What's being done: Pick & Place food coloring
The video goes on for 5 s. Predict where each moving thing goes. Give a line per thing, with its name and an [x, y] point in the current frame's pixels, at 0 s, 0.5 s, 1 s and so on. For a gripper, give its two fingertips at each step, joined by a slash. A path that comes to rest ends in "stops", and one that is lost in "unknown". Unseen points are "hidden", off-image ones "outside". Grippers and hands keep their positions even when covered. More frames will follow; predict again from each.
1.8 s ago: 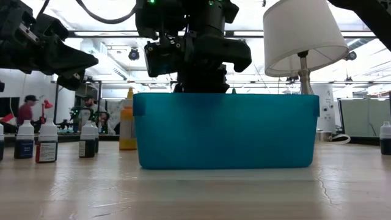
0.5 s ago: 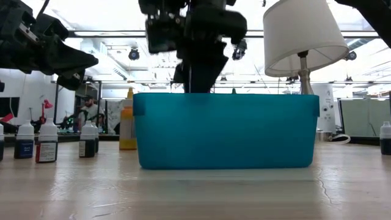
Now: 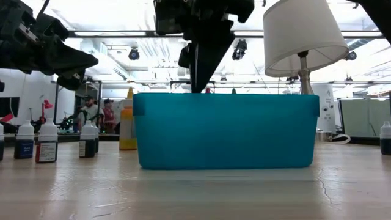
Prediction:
robot's right gripper: [204, 86]/[199, 91] [218, 78]/[213, 85] [261, 67]/[255, 75] [302, 54]/[290, 63] [345, 55]/[320, 67] [367, 68]/[337, 80] outside/[364, 98] outside/[371, 119] [386, 119]/[372, 123] [388, 130]/[374, 131] [385, 134]/[373, 135]

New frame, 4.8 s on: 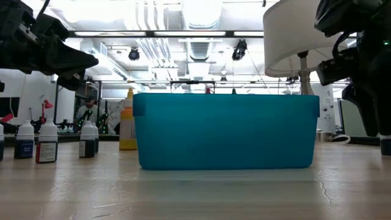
dark food coloring bottle with white cap: [386, 138] [386, 138] [386, 138] [386, 138] [386, 138] [386, 137] [384, 134] [382, 131] [351, 89] [310, 61] [278, 63]
robot's right gripper: [386, 134]/[373, 135] [387, 135]/[378, 137] outside/[387, 140] [389, 137]/[388, 140] [387, 143]/[386, 146] outside outside [390, 136]/[389, 137] [358, 91]/[356, 94] [319, 62]/[317, 65] [279, 62]/[276, 65]

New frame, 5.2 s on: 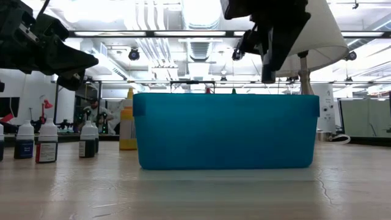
dark food coloring bottle with white cap: [268, 67] [263, 75] [261, 78] [245, 94] hidden hidden hidden hidden hidden hidden hidden
robot's right gripper: [276, 69]/[272, 72] [271, 78]/[268, 80] [267, 83]/[263, 85] [254, 100]/[249, 102] [259, 114]/[253, 116] [244, 115]/[236, 115] [258, 133]/[249, 133] [252, 137]/[244, 136] [259, 141]/[251, 141] [261, 141]/[251, 141] [265, 141]/[247, 141]

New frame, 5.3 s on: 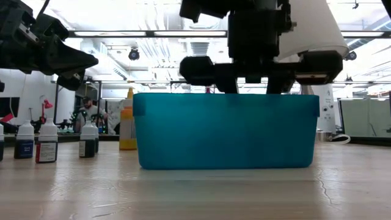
robot's right gripper: [261, 134]/[243, 133] [261, 111]/[241, 110] [275, 64]/[258, 67] [313, 66]/[299, 72] [381, 71]/[358, 80] outside outside outside outside outside outside

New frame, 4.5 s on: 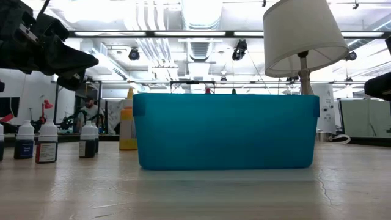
red-labelled food coloring bottle: hidden hidden hidden hidden hidden hidden hidden hidden [337, 67] [290, 66] [272, 64]
robot's right gripper: outside outside outside outside outside outside outside outside [341, 66]/[333, 69] [291, 64]/[287, 67] [273, 69]/[270, 70]

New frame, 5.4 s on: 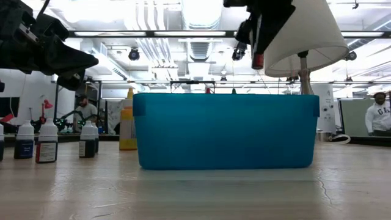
red-labelled food coloring bottle: [258, 53] [254, 68] hidden hidden hidden hidden hidden hidden hidden hidden hidden
teal plastic bin: [226, 131] [226, 131] [226, 131] [226, 131] [226, 131] [232, 131] [239, 131] [247, 131] stops
robot's right gripper: [260, 54]/[257, 57] [257, 64]/[254, 66] [252, 90]/[250, 92] [262, 109]/[259, 110] [262, 121]/[259, 122] [264, 132]/[261, 132] [267, 130]/[264, 131] [270, 129]/[267, 130] [271, 119]/[267, 119] [269, 113]/[265, 114] [275, 118]/[270, 119]

